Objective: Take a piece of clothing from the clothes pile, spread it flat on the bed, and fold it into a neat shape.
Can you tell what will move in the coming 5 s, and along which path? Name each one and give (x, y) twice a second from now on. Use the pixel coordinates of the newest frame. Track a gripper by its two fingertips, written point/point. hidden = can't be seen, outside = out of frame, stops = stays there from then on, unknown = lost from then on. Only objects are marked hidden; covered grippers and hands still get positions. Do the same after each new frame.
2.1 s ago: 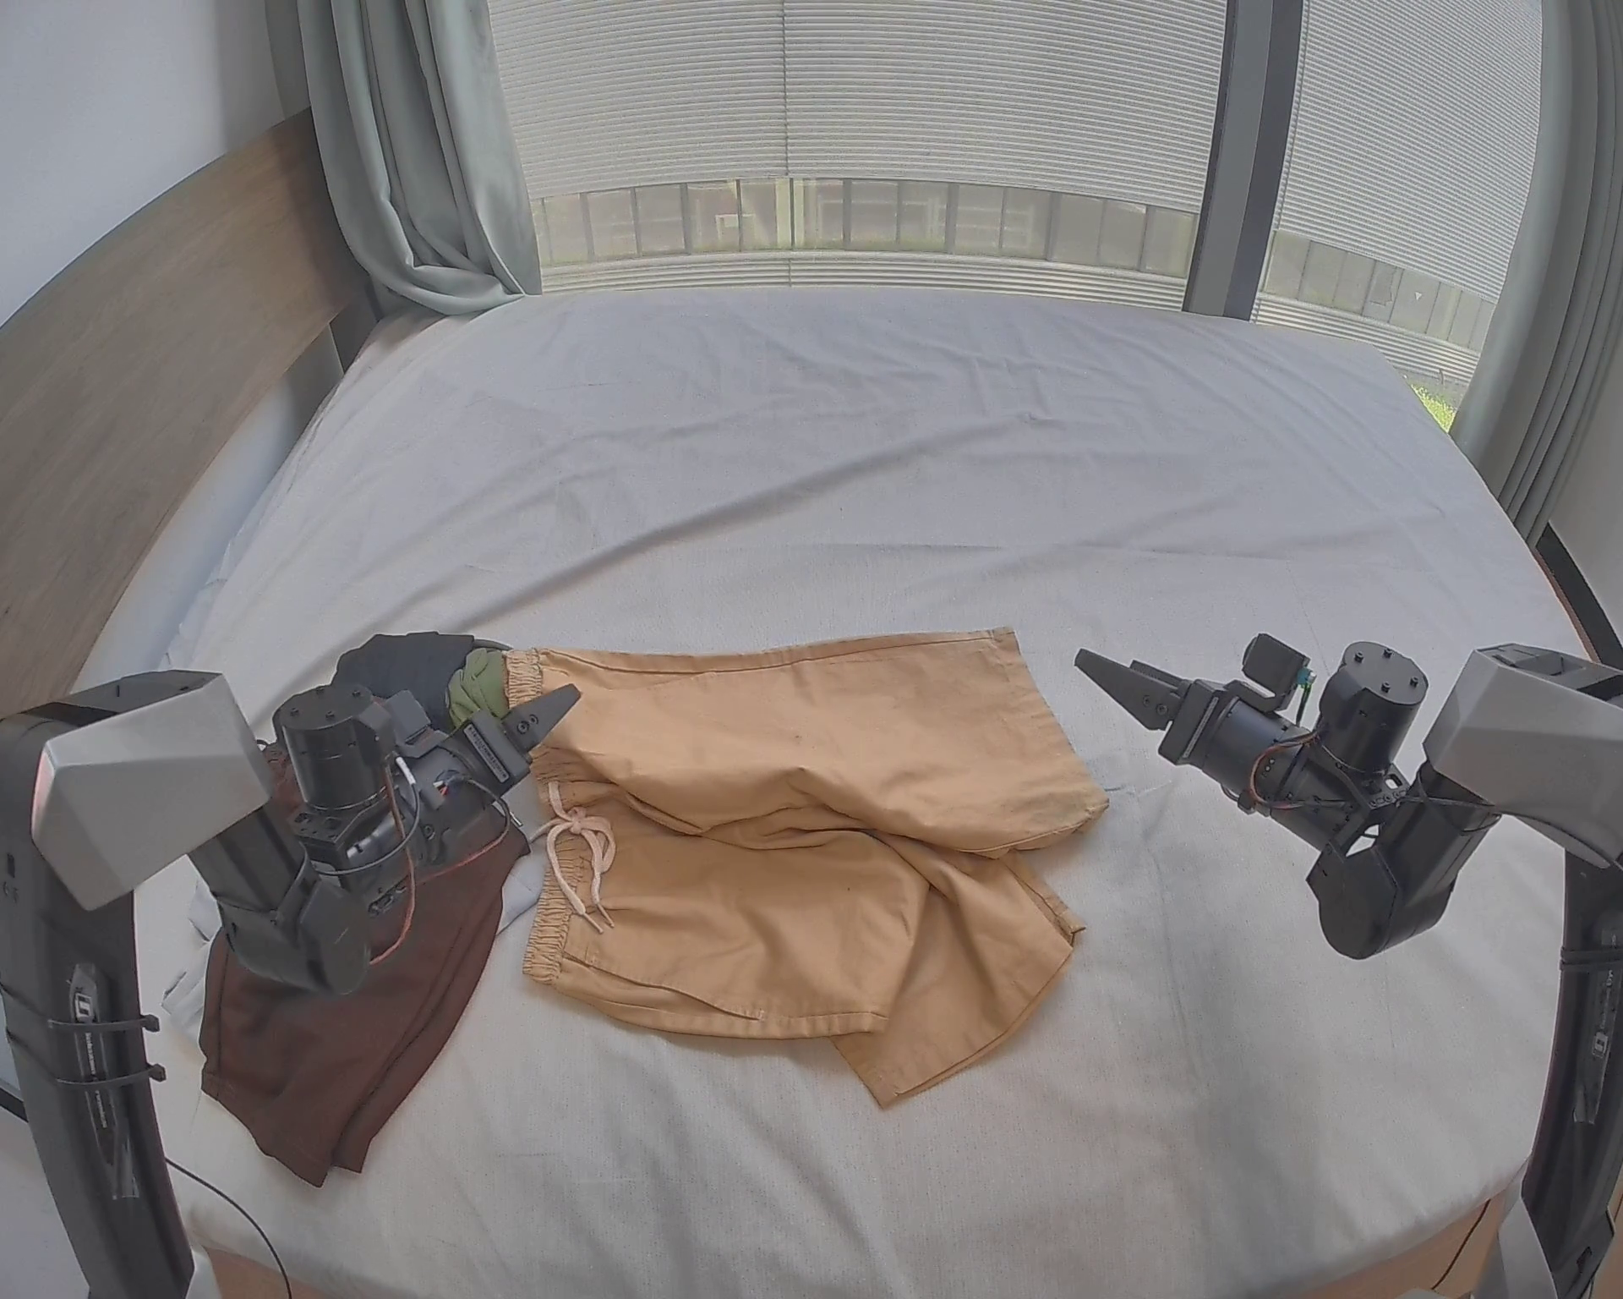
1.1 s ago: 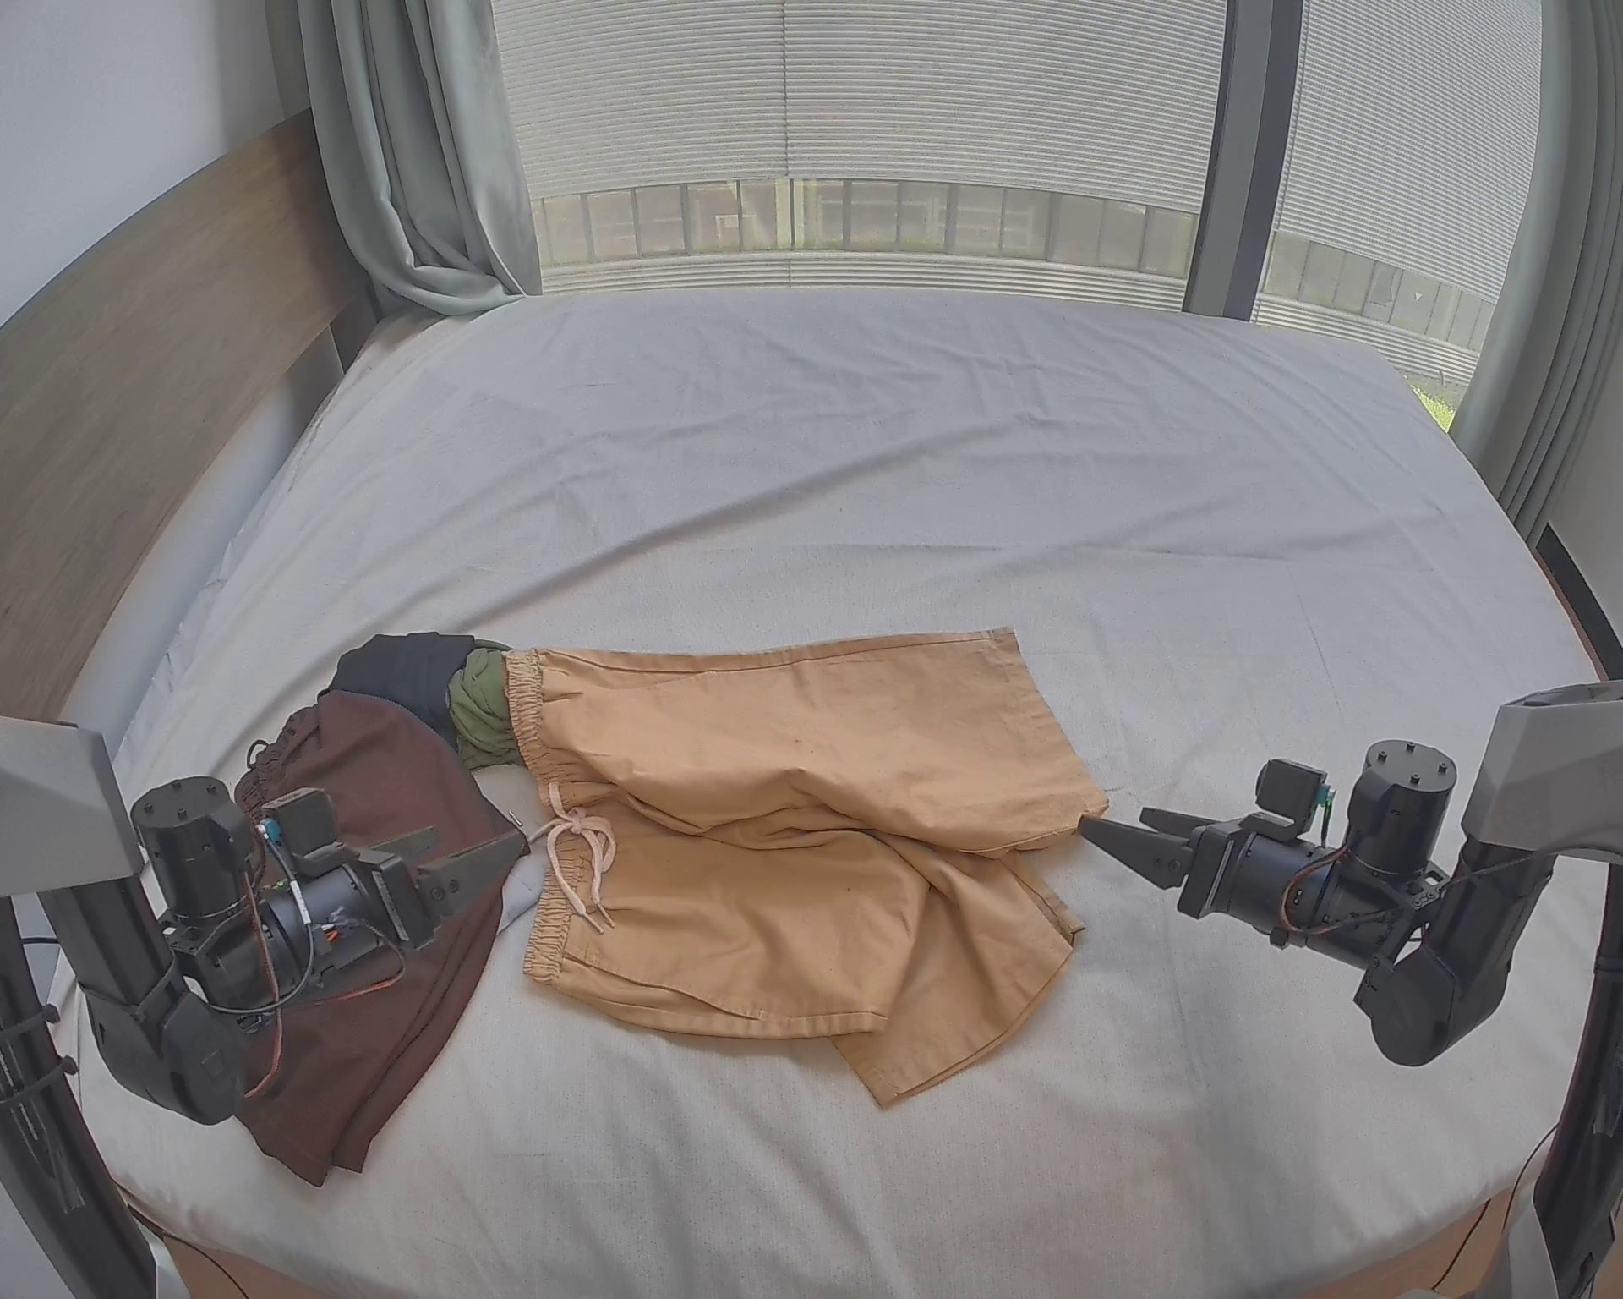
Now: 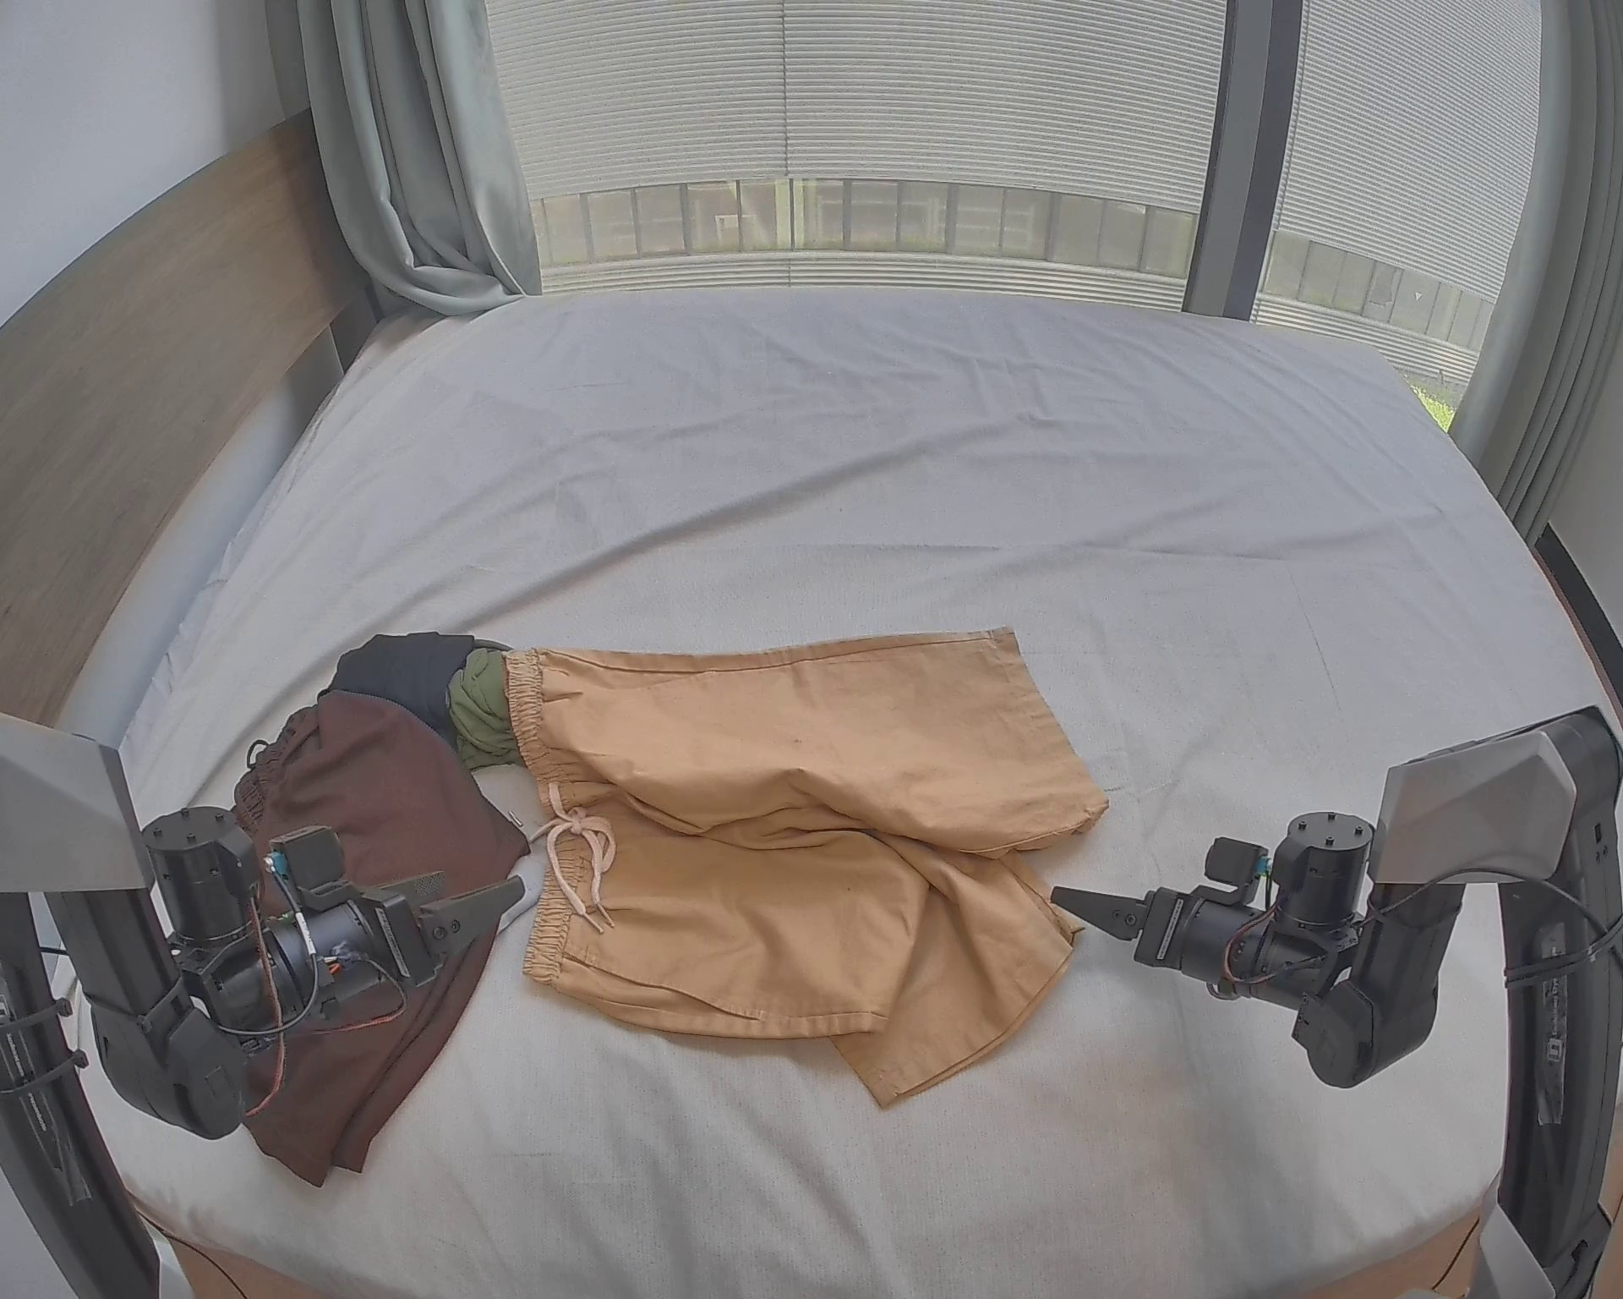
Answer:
robot's left gripper: (441, 875)/(514, 883) (443, 876)/(517, 885) (445, 878)/(519, 887) (455, 886)/(529, 897) (456, 890)/(530, 901) (459, 902)/(533, 912) stops
robot's right gripper: (1058, 887)/(1115, 899) (1046, 890)/(1100, 918) (1048, 921)/(1072, 935) (1070, 911)/(1073, 912) (1106, 820)/(1108, 822) (1098, 814)/(1133, 828) (1059, 943)/(1119, 948) (997, 1007)/(1059, 1001) (966, 1023)/(1028, 1015) (936, 1016)/(1001, 1013) (975, 1020)/(979, 1020)

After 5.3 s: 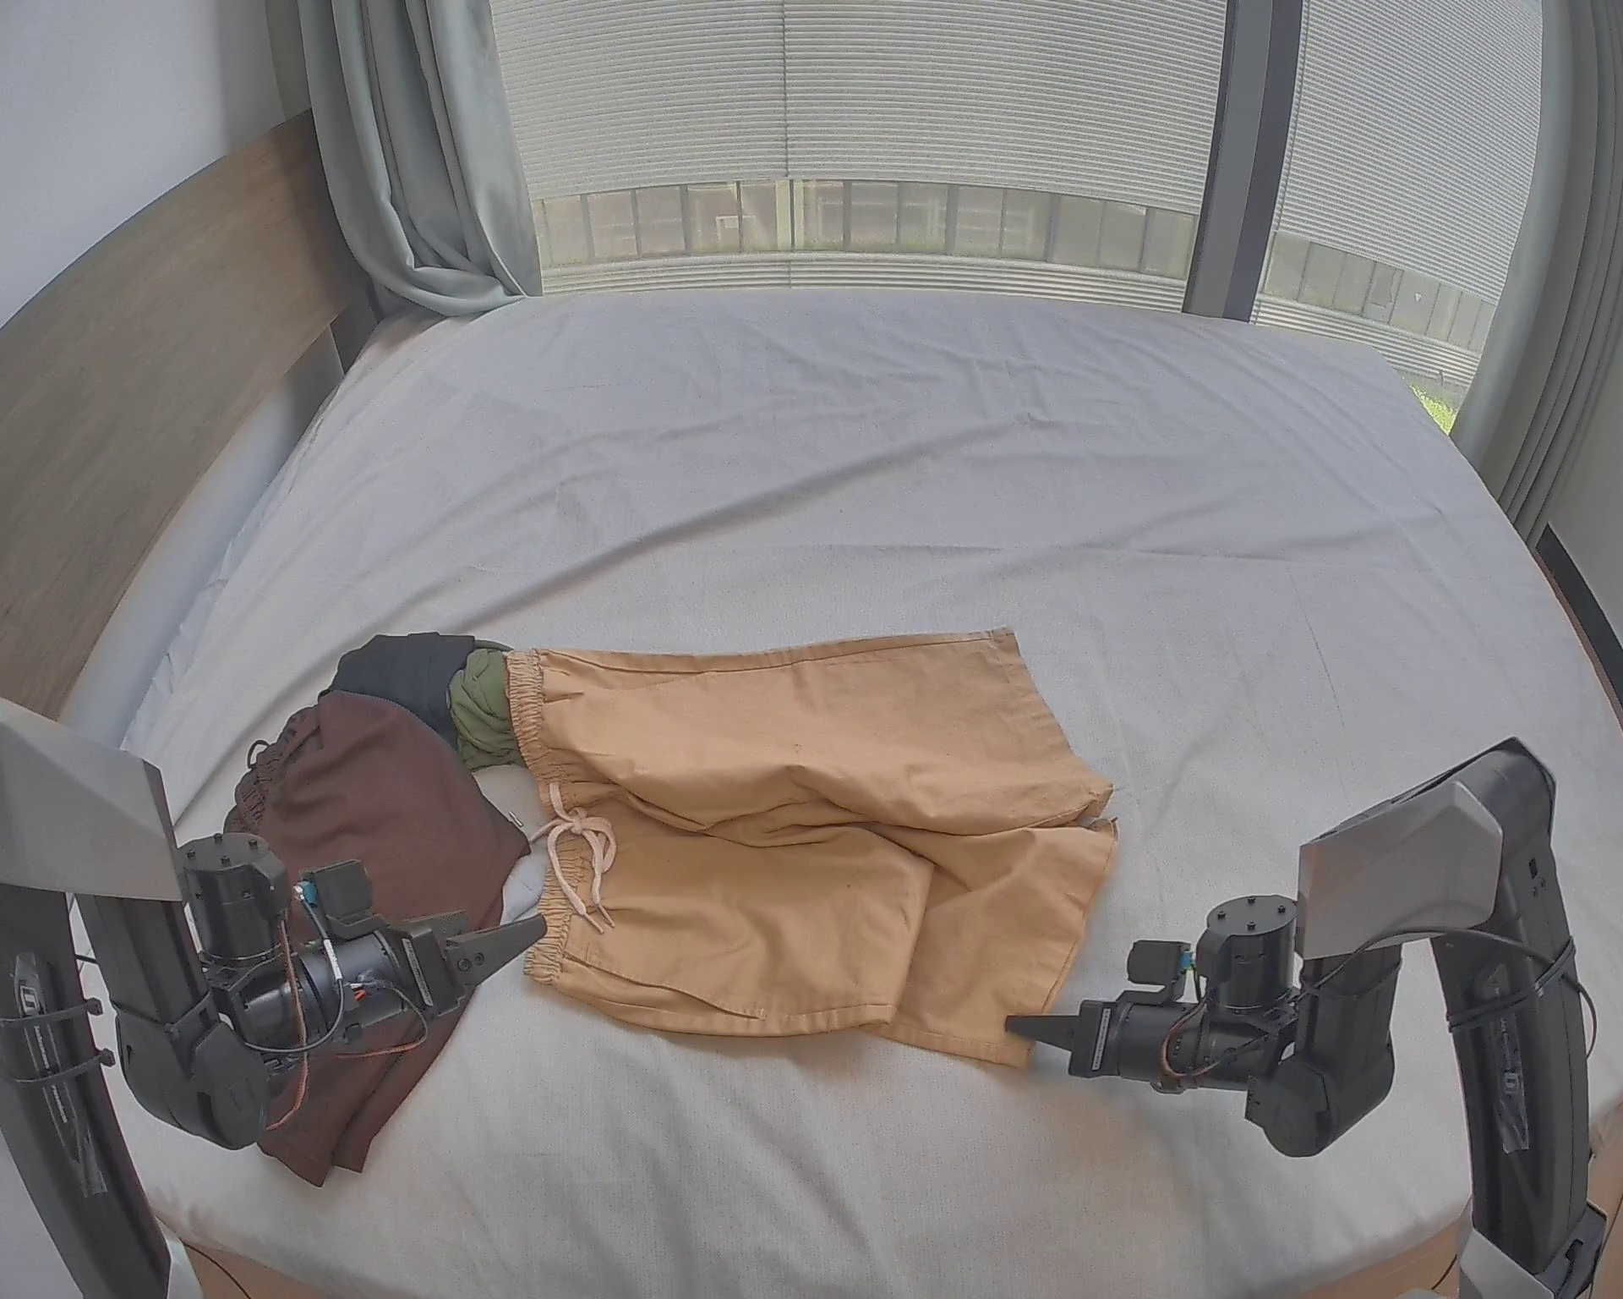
robot's left gripper: (463, 913)/(537, 921) (464, 917)/(538, 926) (473, 932)/(546, 939) (500, 964)/(570, 964) (511, 976)/(579, 975) (538, 967)/(609, 964) (563, 962)/(568, 961) stops
robot's right gripper: (1018, 1014)/(1022, 1014) (1082, 983)/(1085, 983) (1079, 979)/(1115, 979) (1064, 967)/(1124, 967) (1063, 962)/(1124, 963) (1060, 961)/(1120, 961) (1059, 968)/(1120, 965) (1054, 1002)/(1119, 987) (1051, 1032)/(1116, 1016) (1047, 1033)/(1107, 1018) (1072, 1026)/(1087, 1023)

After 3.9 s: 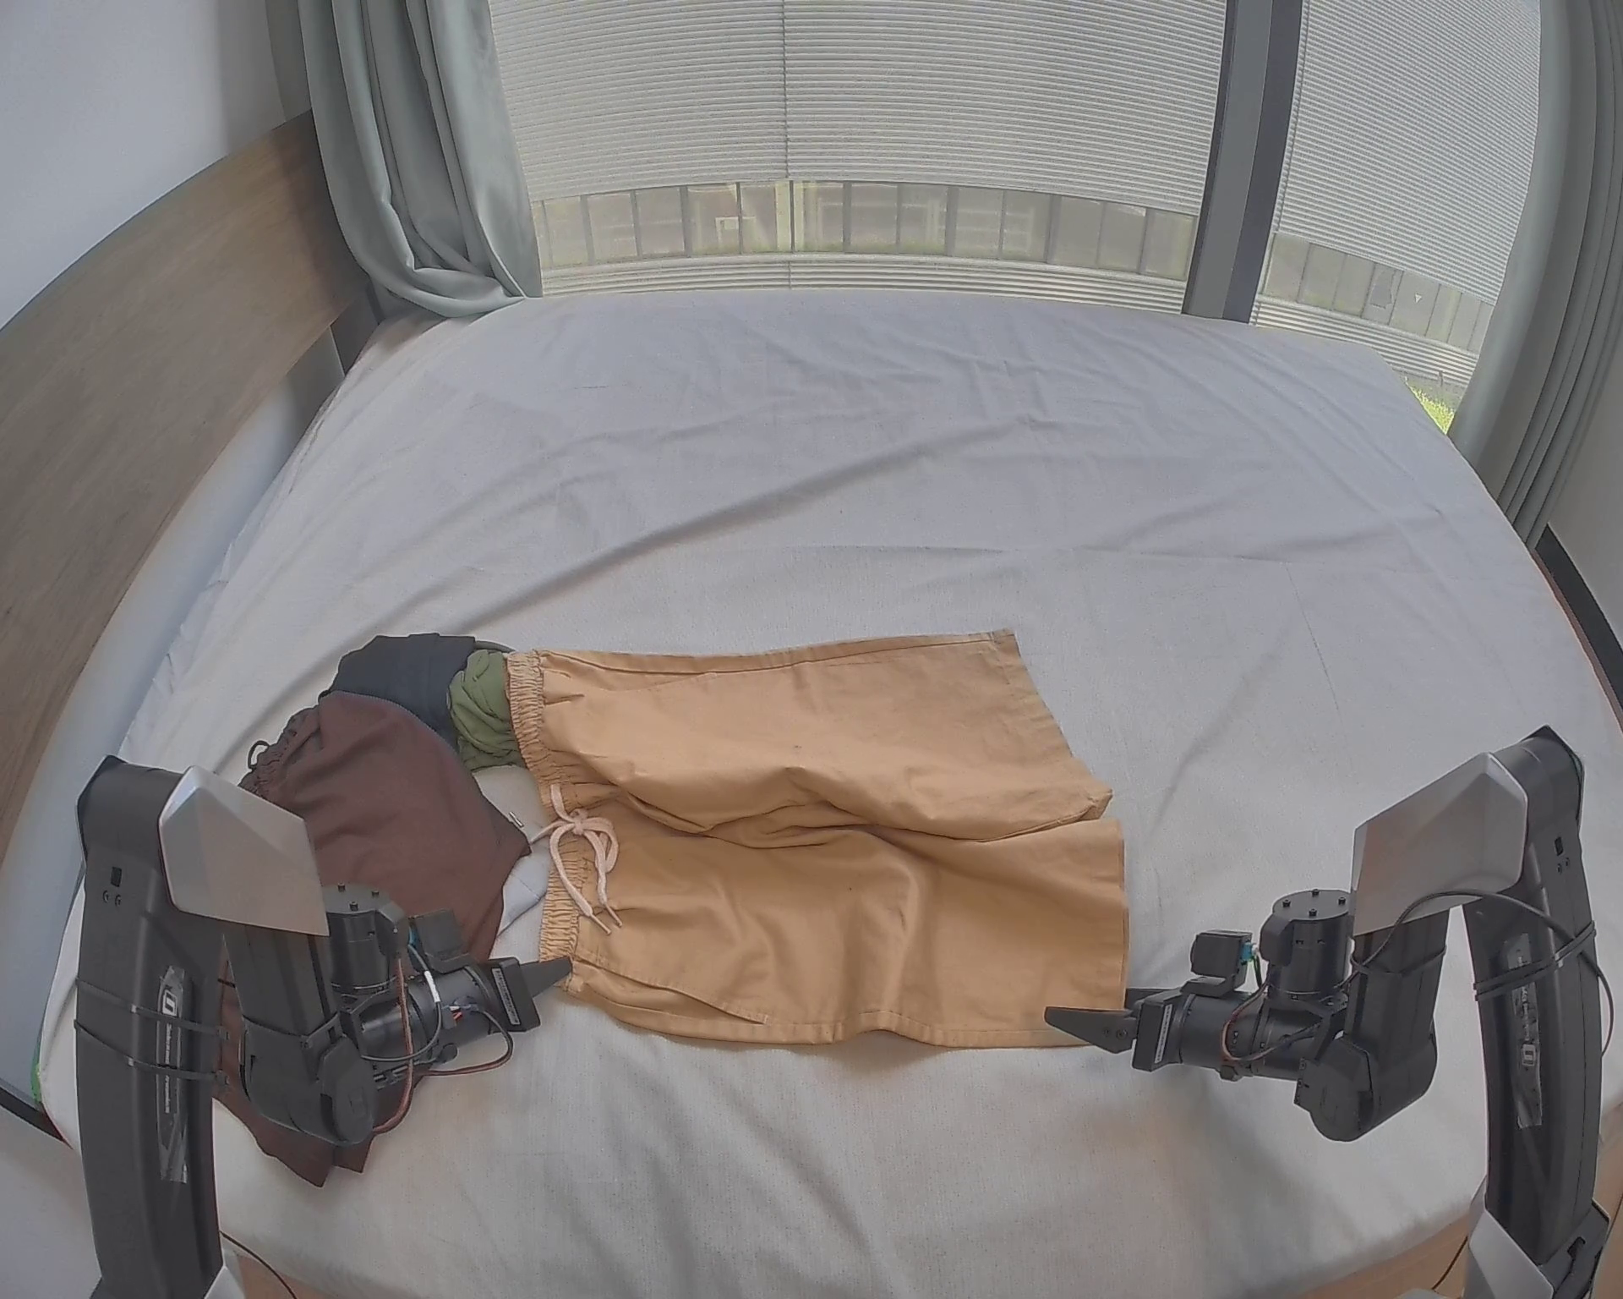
tan drawstring shorts: (822, 842) (822, 842) (822, 842) (822, 845) (822, 858) (819, 896) (821, 925) (822, 933) (819, 918) (814, 896) (814, 888)
robot's left gripper: (561, 961)/(566, 961) (562, 961)/(567, 961) (562, 962)/(568, 962) (562, 964)/(567, 963) (552, 1007)/(558, 1007) (522, 1039)/(528, 1039) (502, 1094)/(507, 1095) (502, 1119)/(507, 1121) (478, 1060)/(483, 1061) (470, 1013)/(475, 1015) (472, 990)/(477, 992)
robot's right gripper: (1051, 1024)/(1117, 1008) (1046, 1035)/(1108, 1020) (1061, 1028)/(1097, 1020) (1080, 1018)/(1084, 1017) (1100, 1036)/(1104, 1034) (1126, 1090)/(1130, 1088) (1134, 1136)/(1138, 1134) (1138, 1141)/(1142, 1138) (1142, 1072)/(1145, 1071) (1146, 1020)/(1150, 1018) (1148, 1005)/(1152, 1003)

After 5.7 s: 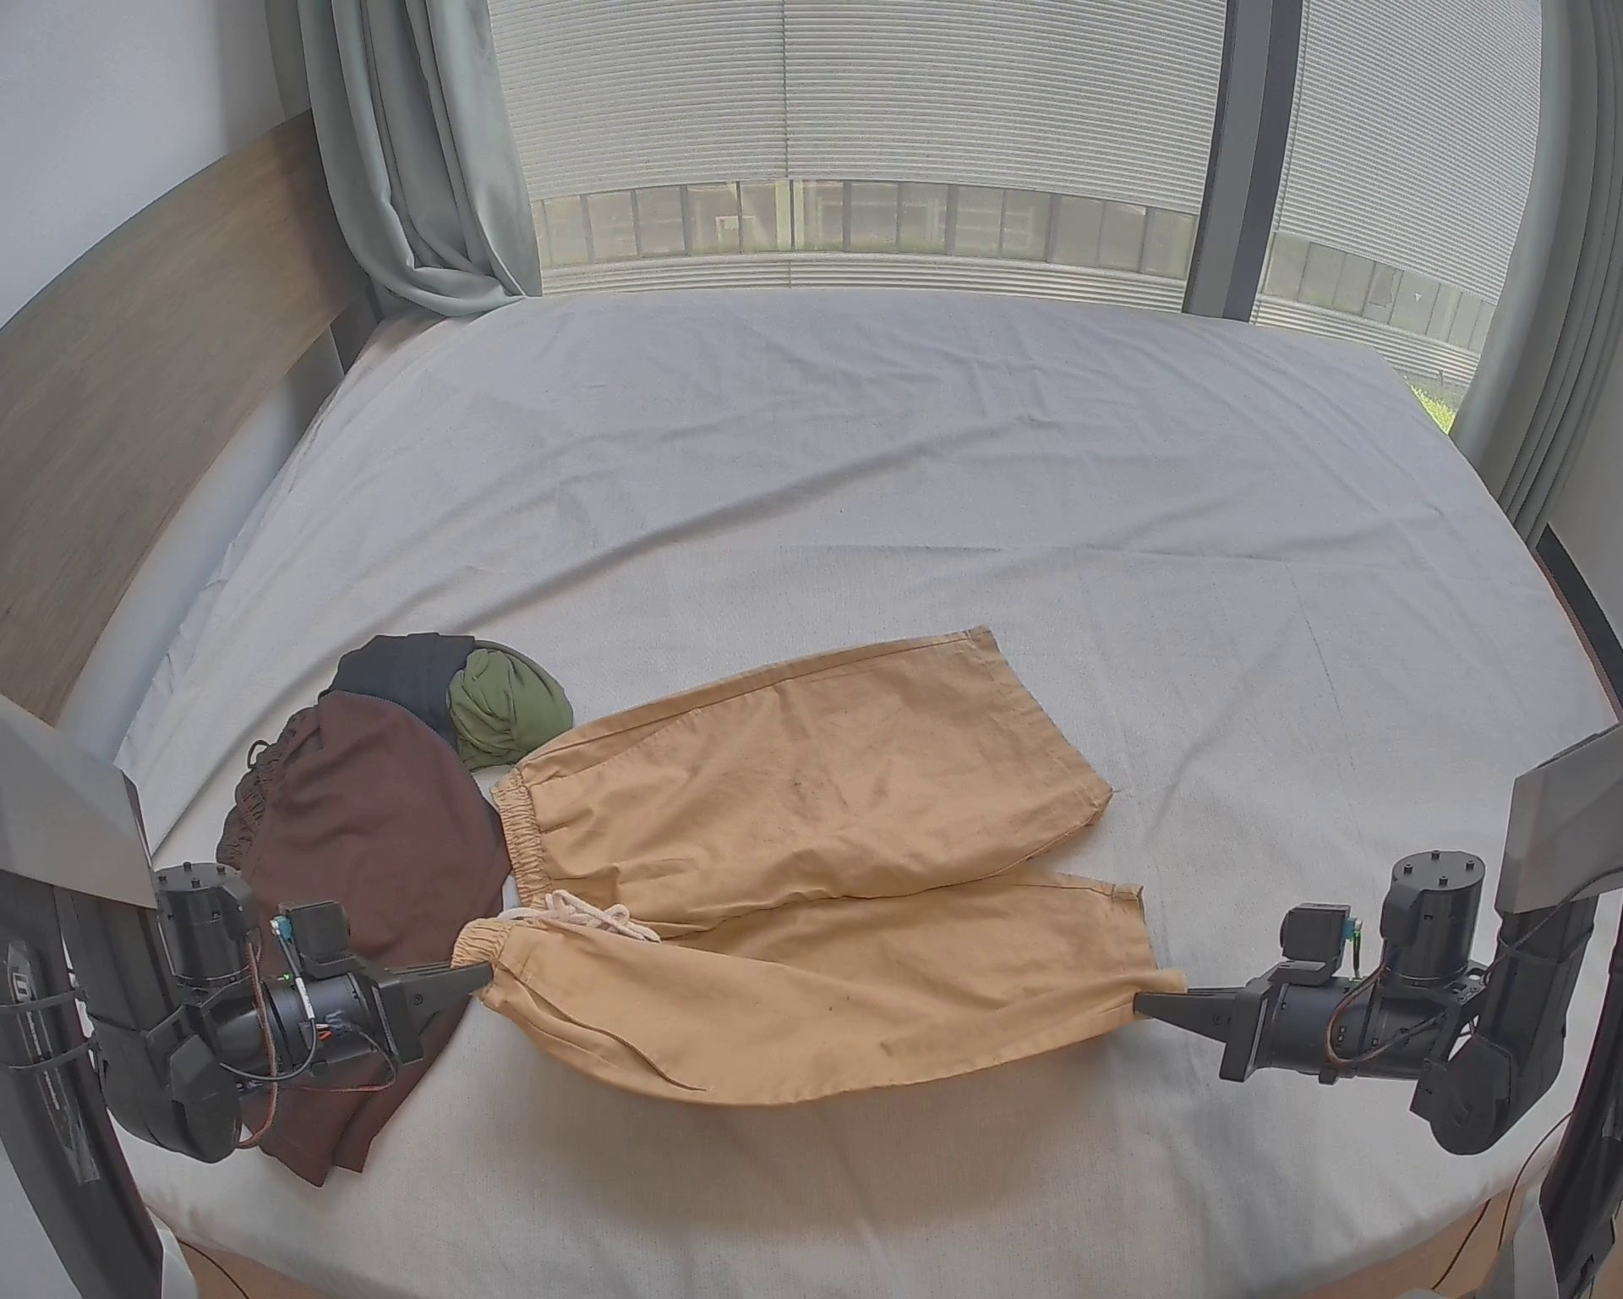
tan drawstring shorts: (814, 880) (811, 845) (809, 825) (819, 804) (832, 799) (834, 787) (834, 777) (834, 768) stops
robot's left gripper: (480, 963)/(485, 965) (477, 930)/(482, 931) (465, 903)/(470, 903) (455, 874)/(460, 873) (462, 860)/(466, 858) (470, 836)/(474, 833) (467, 810)/(472, 806) (469, 815)/(473, 812) (470, 802)/(474, 798) (473, 776)/(476, 771) (476, 753)/(480, 749)
robot's right gripper: (1140, 992)/(1144, 990) (1132, 889)/(1135, 888) (1127, 819)/(1131, 818) (1117, 722)/(1121, 722) (1102, 661)/(1105, 662) (1083, 614)/(1087, 615) (1054, 565)/(1057, 566) (1034, 556)/(1038, 557) (1050, 557)/(1053, 559) (1036, 546)/(1040, 547) (1026, 557)/(1030, 558)

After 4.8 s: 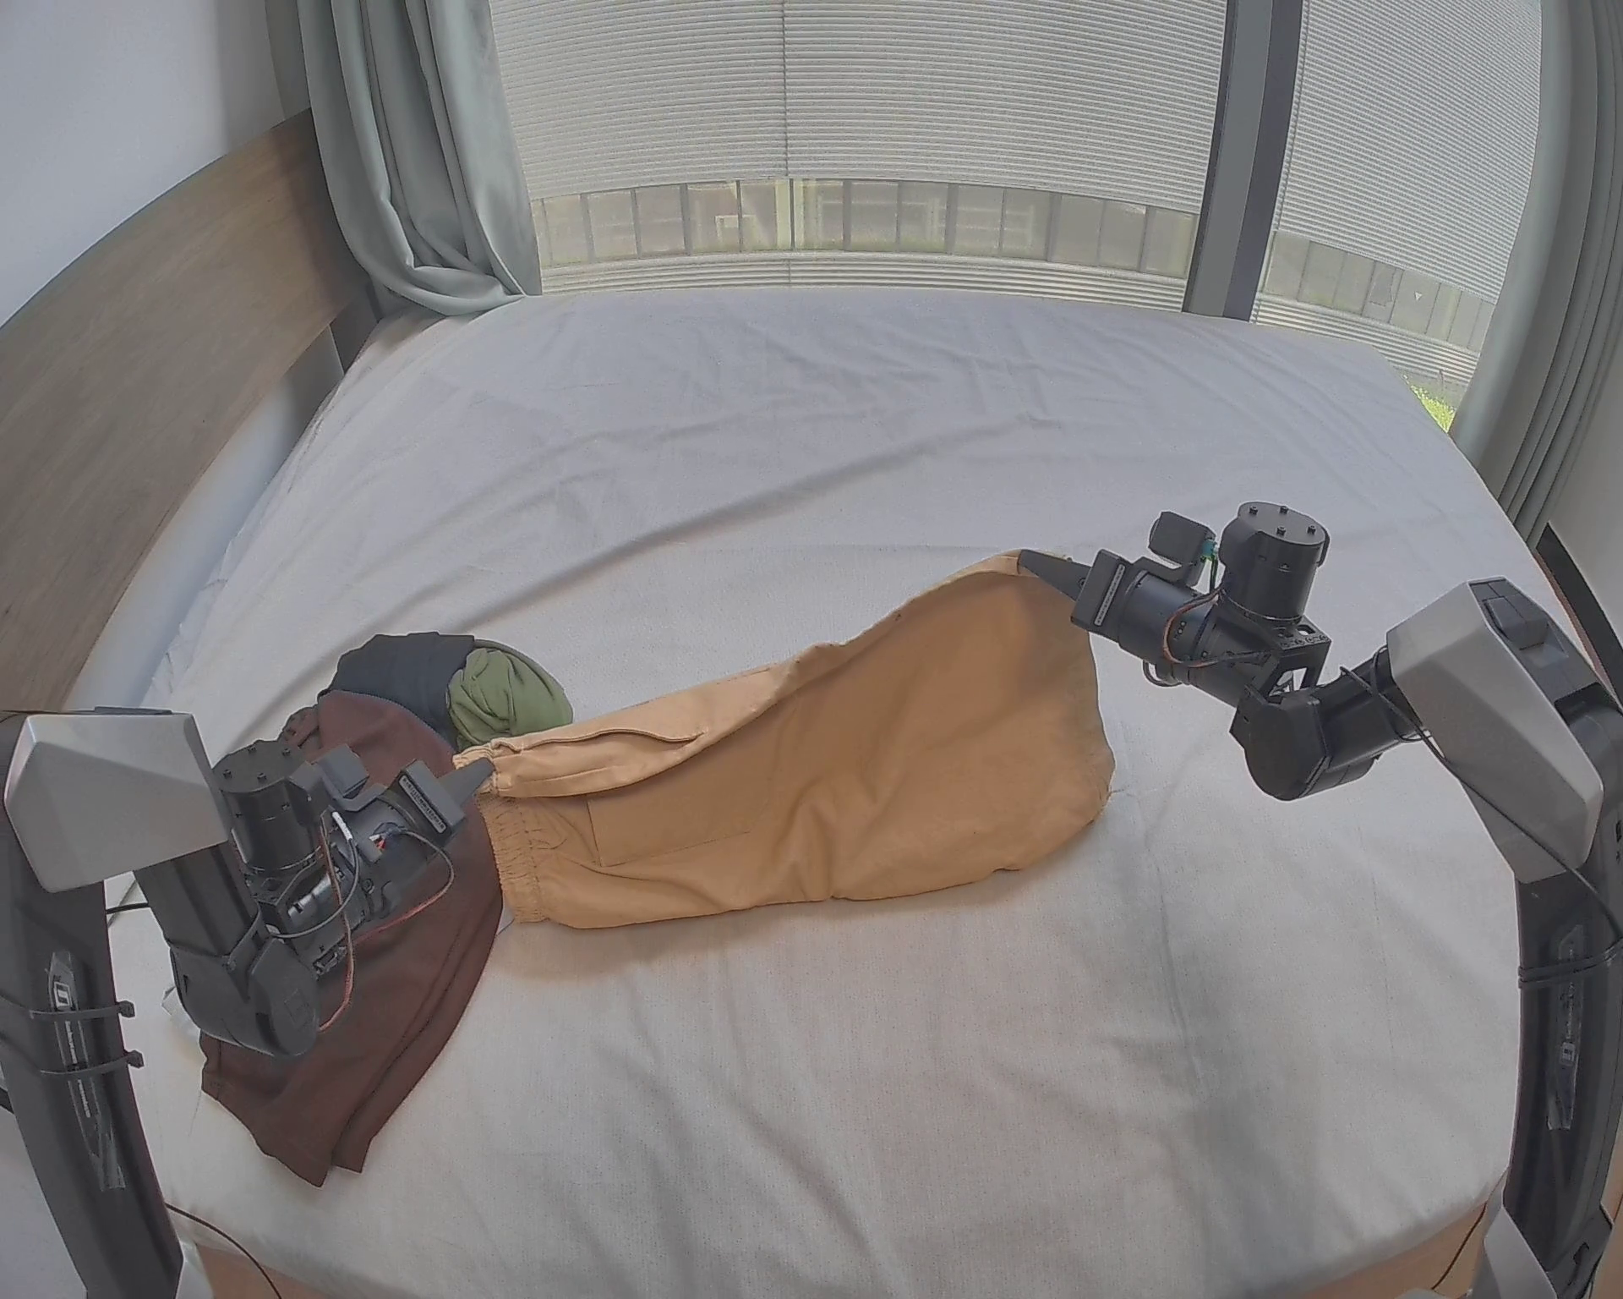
tan drawstring shorts: (827, 761) (827, 764) (815, 773) (796, 784) stops
robot's left gripper: (478, 763)/(482, 759) (479, 758)/(483, 753) (483, 767)/(489, 761) (448, 771)/(496, 712) (457, 759)/(523, 725) (468, 778)/(551, 783) (472, 796)/(559, 812) stops
robot's right gripper: (1028, 553)/(1032, 554) (1024, 565)/(1027, 566) (1012, 563)/(1028, 569) (986, 555)/(1048, 580) (988, 677)/(1055, 688) (1002, 740)/(1060, 746) (993, 821)/(1053, 826) (980, 866)/(1040, 870) (932, 863)/(997, 869) (887, 831)/(956, 841) (910, 842)/(940, 847)

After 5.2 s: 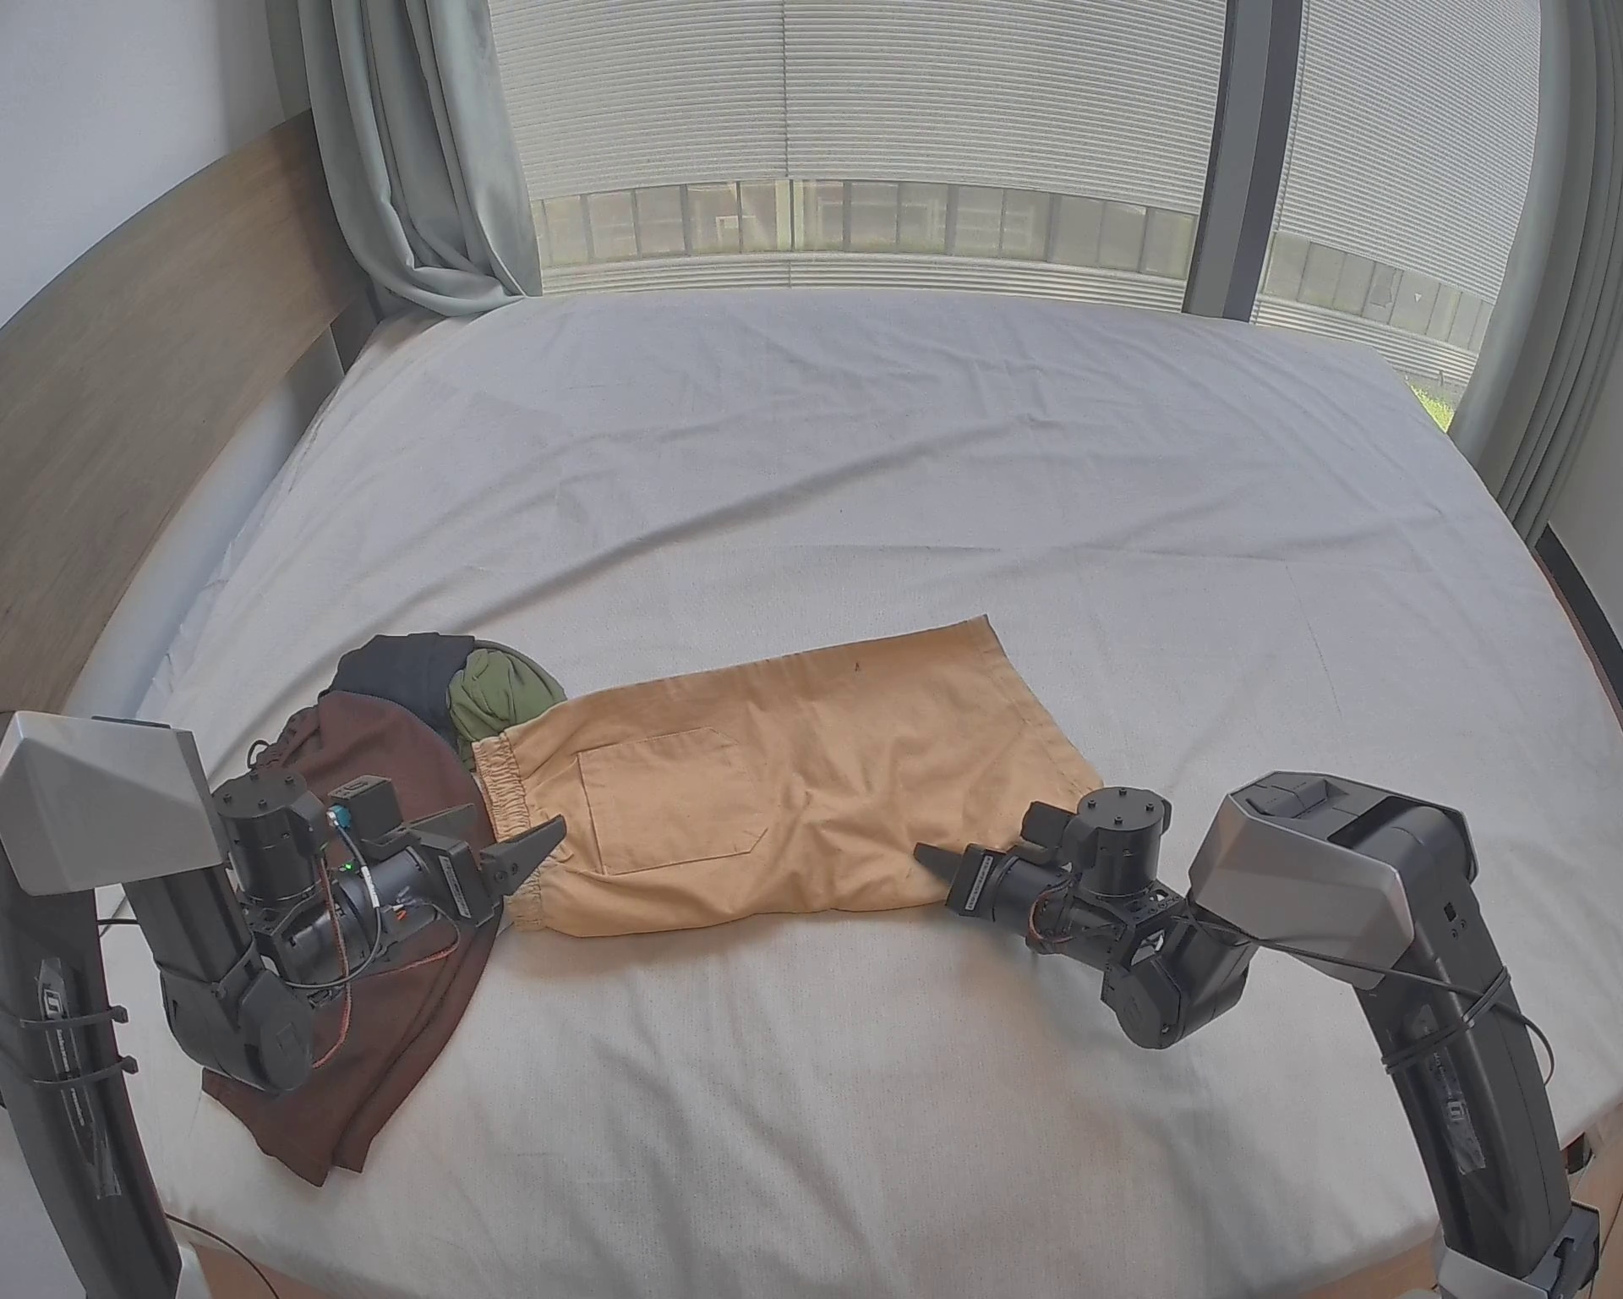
tan drawstring shorts: (796, 784) (820, 814) (869, 872) (916, 938) (926, 953) stops
robot's left gripper: (473, 808)/(559, 822) (474, 812)/(559, 826) (476, 820)/(561, 834) (485, 834)/(570, 850) (505, 848)/(585, 868) (536, 891)/(606, 917) (545, 926)/(614, 950) (585, 961)/(651, 978) (612, 975)/(680, 987) (650, 994)/(716, 997) (663, 997)/(711, 998)
robot's right gripper: (923, 843)/(928, 844) (947, 876)/(952, 877) (1009, 950)/(1015, 950) (1073, 1029)/(1079, 1029) (1036, 1058)/(1110, 1050) (996, 1148)/(1067, 1116) (1025, 1032)/(1090, 1008) (1043, 1010)/(1106, 991) (1036, 1022)/(1101, 1004) stops

